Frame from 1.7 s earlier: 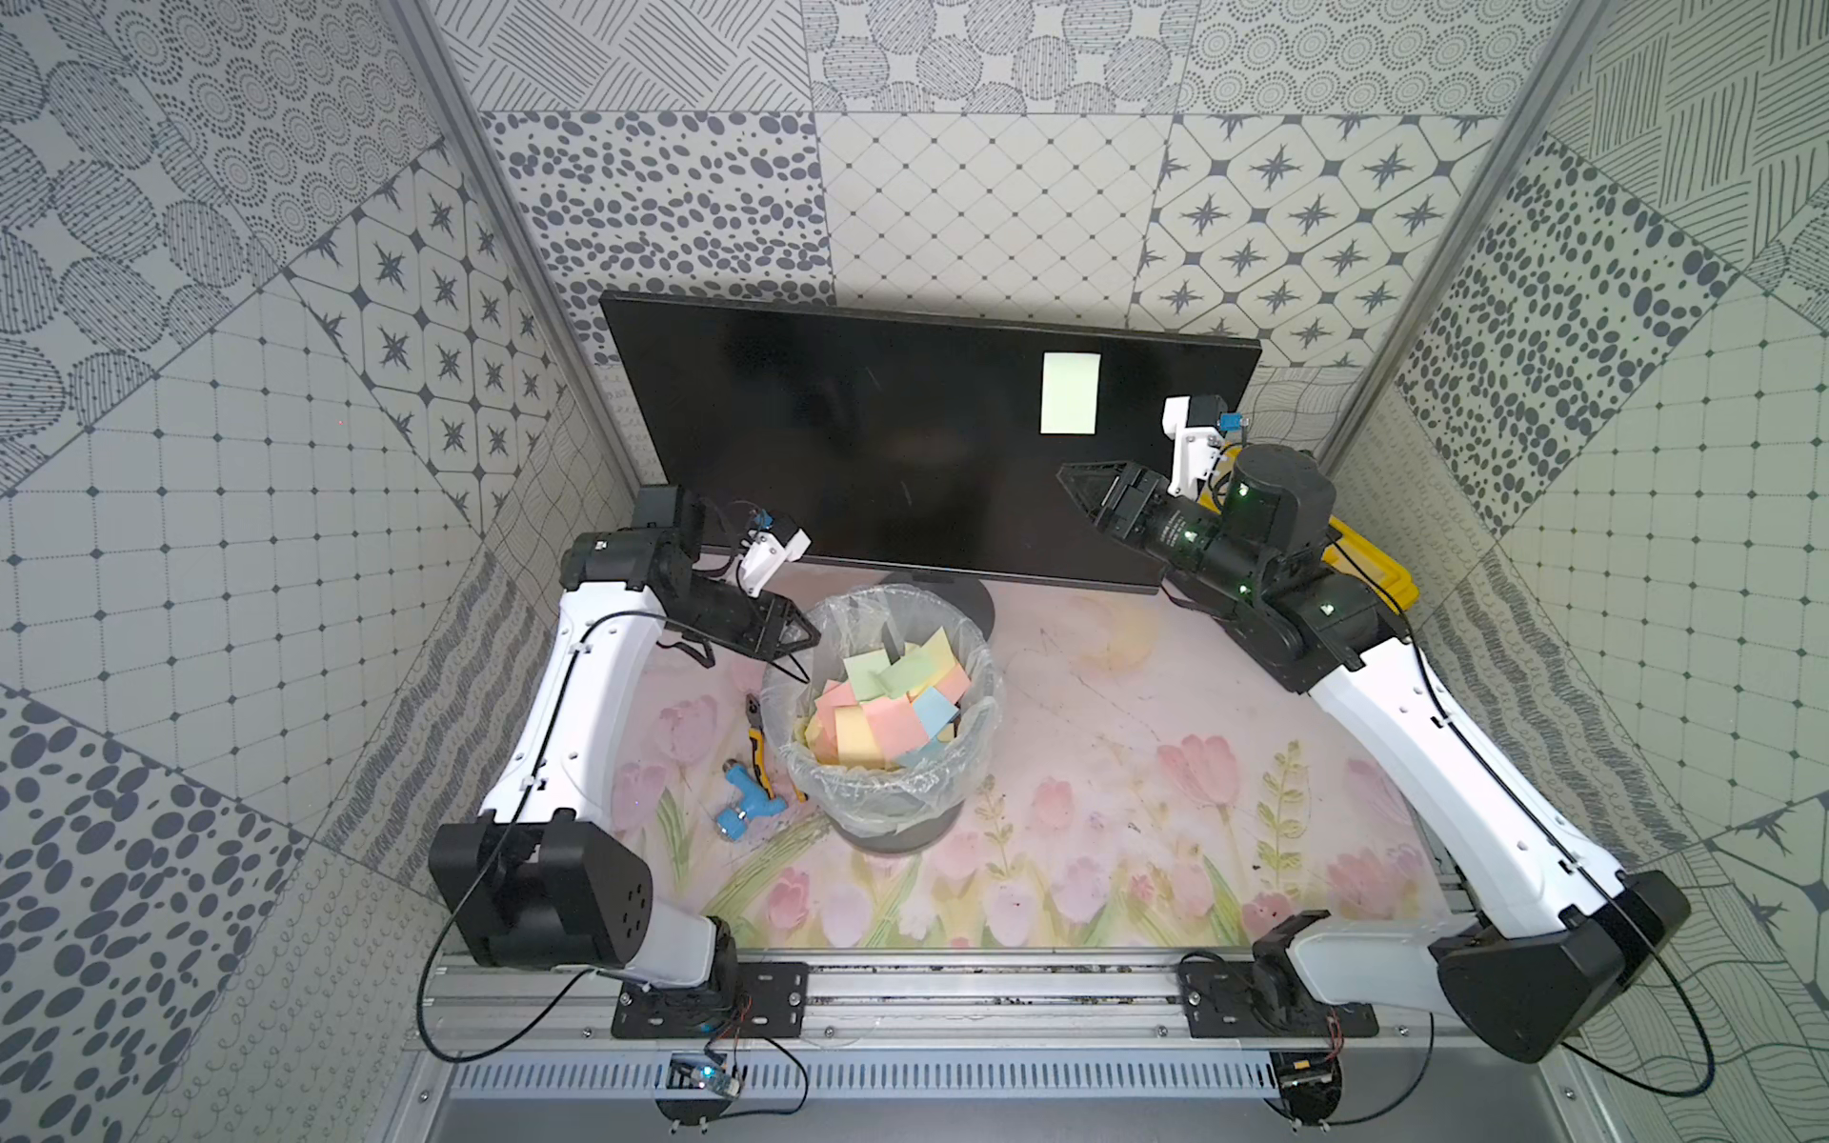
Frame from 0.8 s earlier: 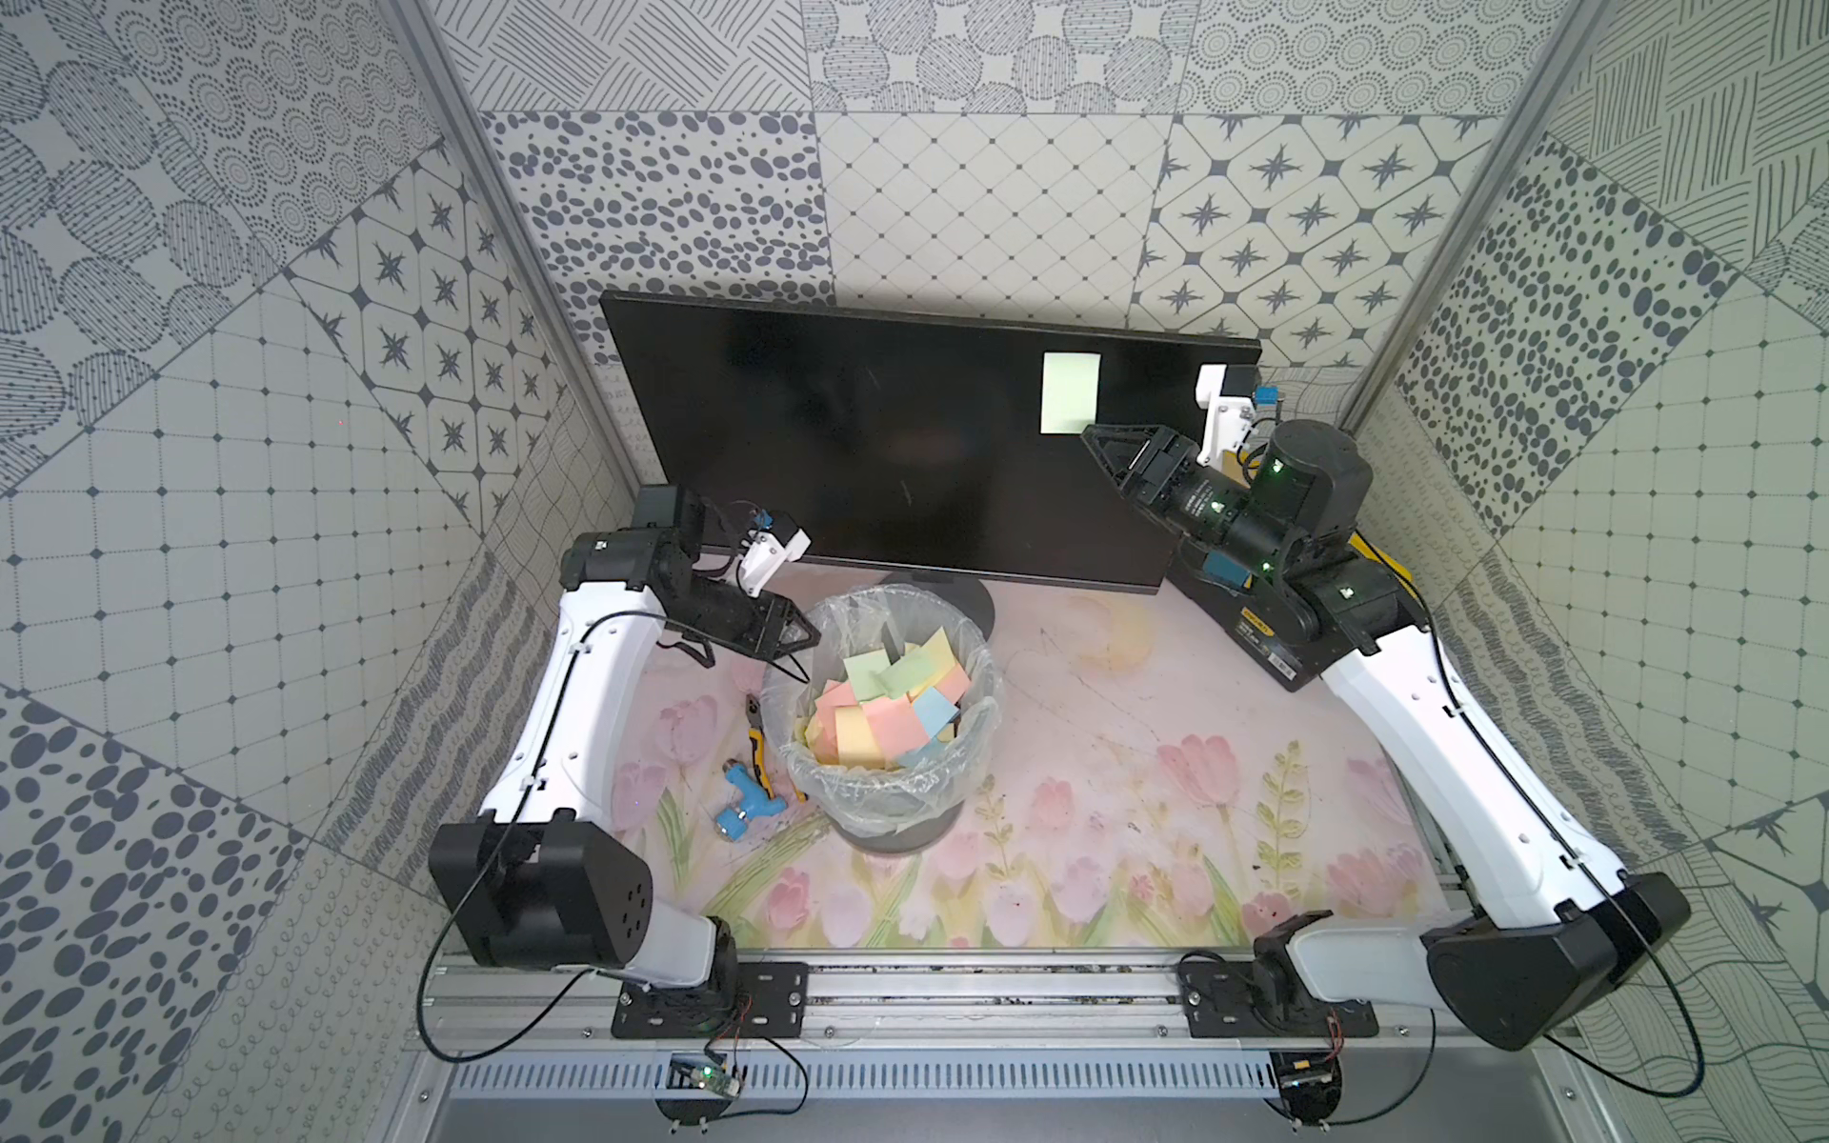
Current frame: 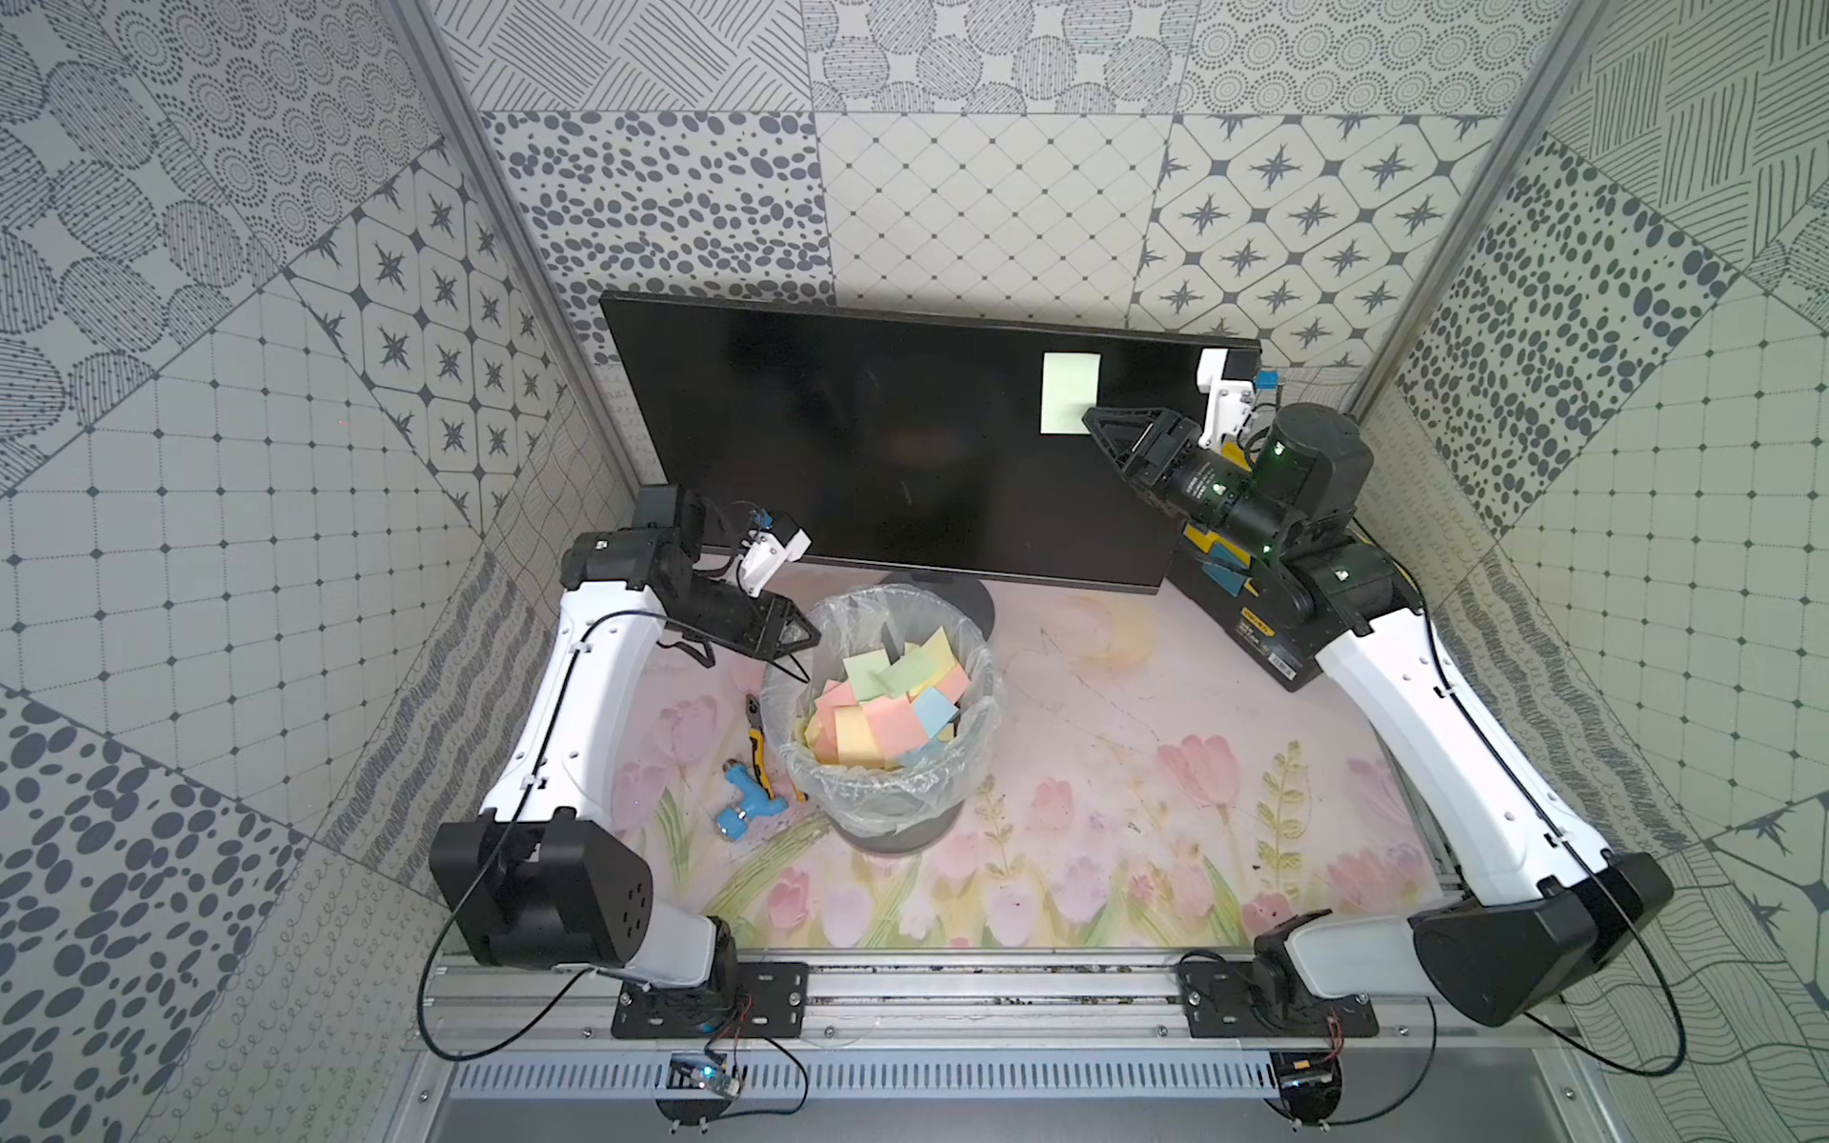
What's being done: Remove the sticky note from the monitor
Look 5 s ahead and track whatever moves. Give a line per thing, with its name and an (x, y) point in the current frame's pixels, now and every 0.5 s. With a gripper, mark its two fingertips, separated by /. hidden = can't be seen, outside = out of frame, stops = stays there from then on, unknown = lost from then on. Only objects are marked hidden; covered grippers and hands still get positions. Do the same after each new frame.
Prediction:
light green sticky note: (1069, 391) (1069, 391) (1069, 391) (1070, 390) (1072, 385) (1072, 378) (1073, 372) (1074, 366) (1075, 361) (1029, 367) (940, 446)
right gripper: (1080, 417)/(1089, 411) (1077, 419)/(1085, 411) (1076, 420)/(1082, 413) (1080, 418)/(1083, 412) (1083, 406)/(1086, 401) (1083, 391)/(1086, 385) (1083, 381)/(1086, 375) (1083, 371)/(1086, 366) (1081, 364)/(1084, 358) (1044, 390)/(1044, 385) (968, 468)/(968, 462)

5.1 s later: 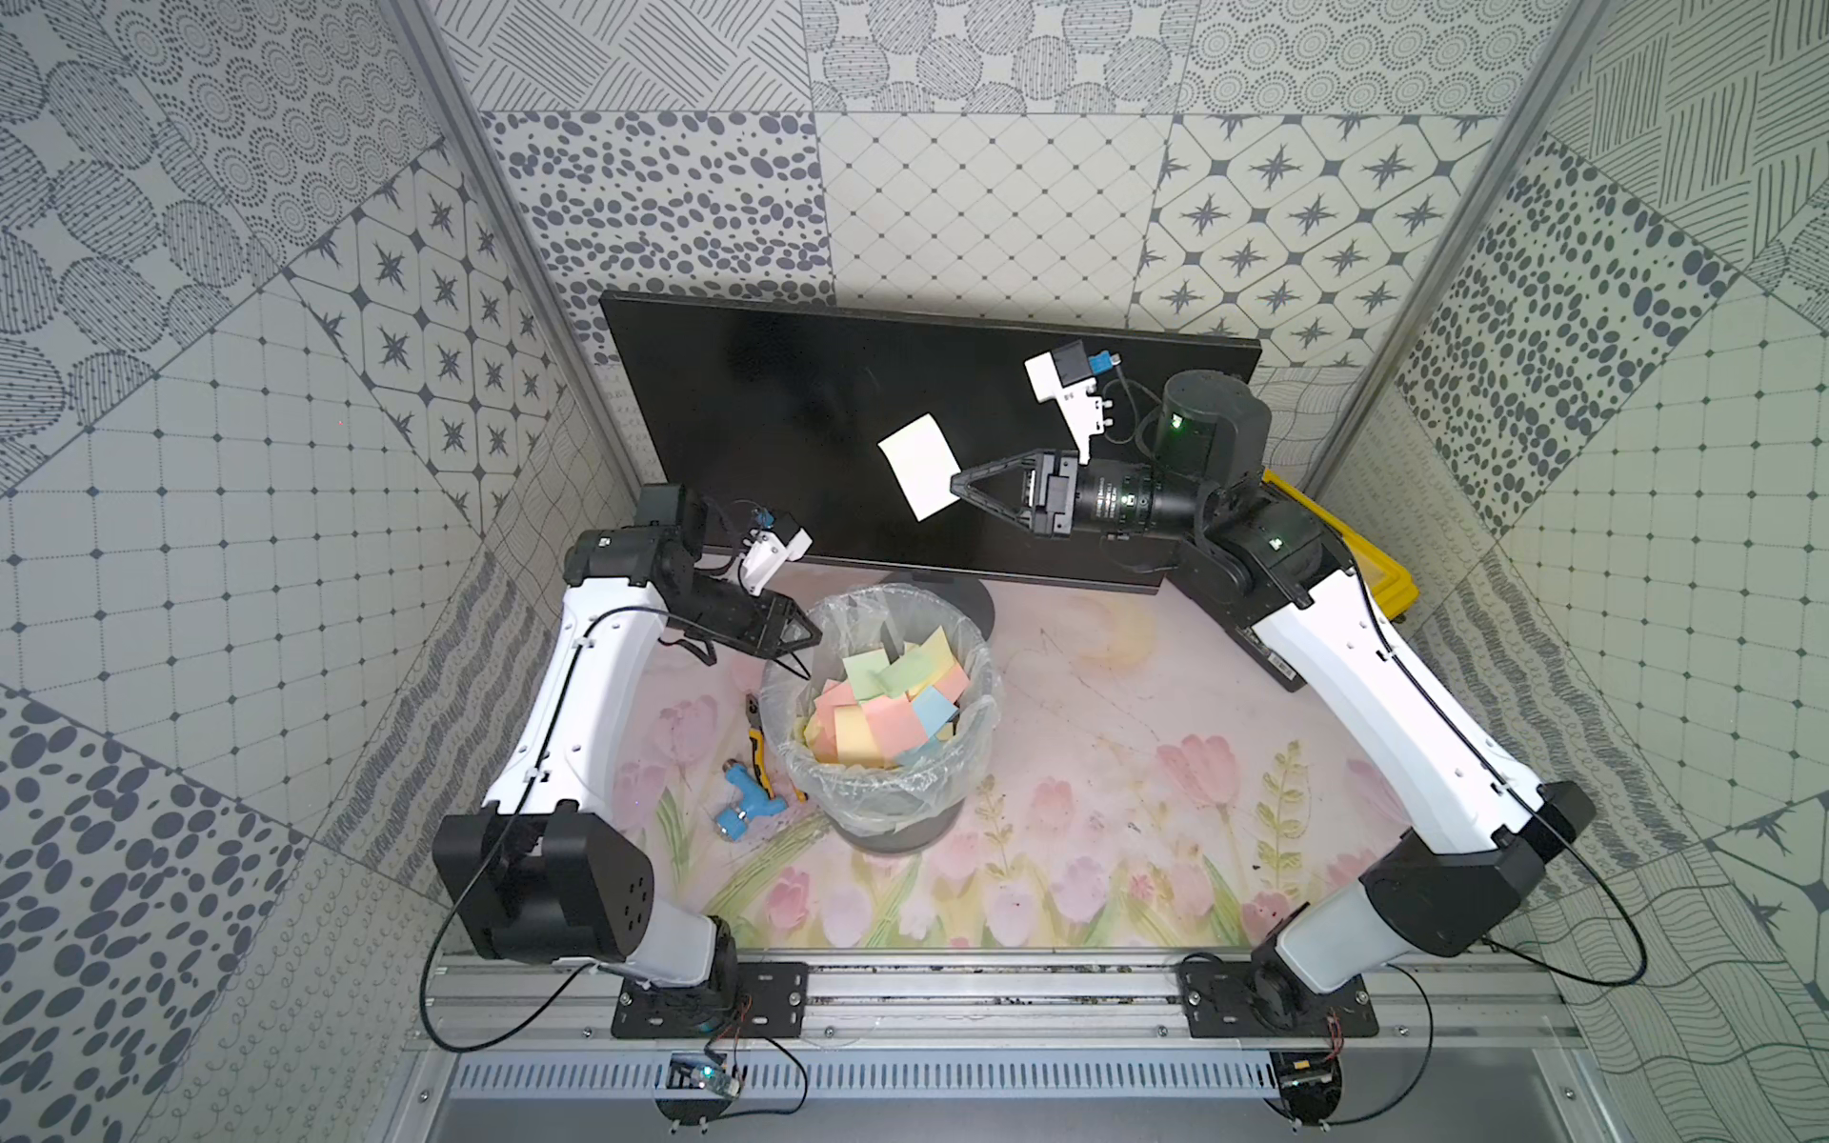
light green sticky note: (920, 466) (908, 533) (891, 603) (872, 686) (871, 689) (895, 713) stops
left gripper: (820, 640)/(823, 632) (820, 640)/(823, 632) (820, 640)/(823, 632) (820, 640)/(823, 632) (820, 640)/(823, 632) (820, 640)/(823, 632) (820, 640)/(823, 632) (824, 637)/(829, 627) (816, 625)/(824, 613) (784, 609)/(791, 596) (745, 619)/(751, 608)
right gripper: (952, 486)/(952, 480) (940, 546)/(940, 541) (921, 610)/(921, 605) (897, 690)/(894, 684) (892, 694)/(887, 686) (889, 687)/(881, 676) (892, 645)/(884, 632) (915, 586)/(914, 573) (955, 551)/(961, 541) (1000, 551)/(1007, 542) (1062, 570)/(1073, 562)

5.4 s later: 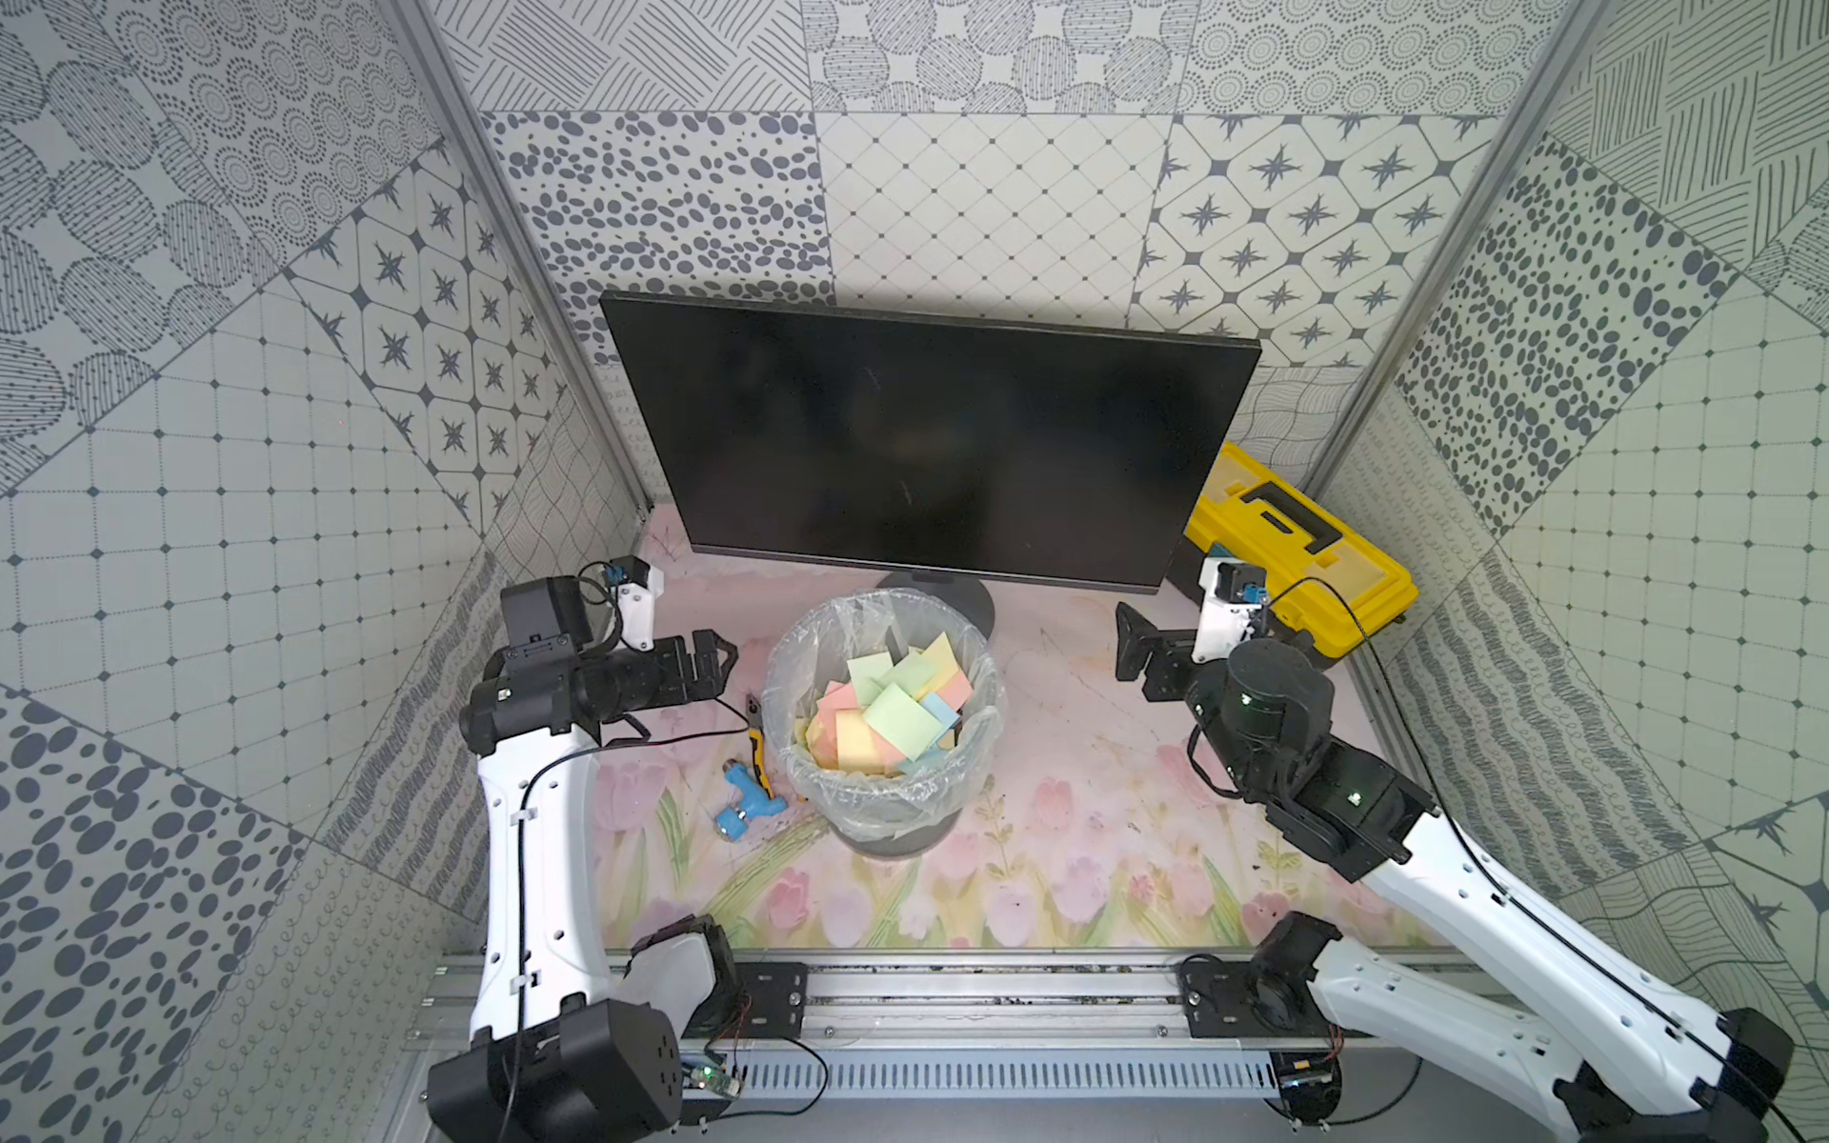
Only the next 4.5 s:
left gripper: (732, 660)/(737, 649) (735, 680)/(735, 669) (780, 689)/(777, 677) (774, 679)/(767, 670) (768, 670)/(756, 663) stops
right gripper: (1115, 612)/(1123, 603) (1137, 637)/(1149, 629) (1149, 623)/(1160, 617) (1143, 623)/(1154, 618) (1137, 623)/(1148, 620) (1142, 631)/(1153, 627) (1155, 644)/(1165, 639) stops

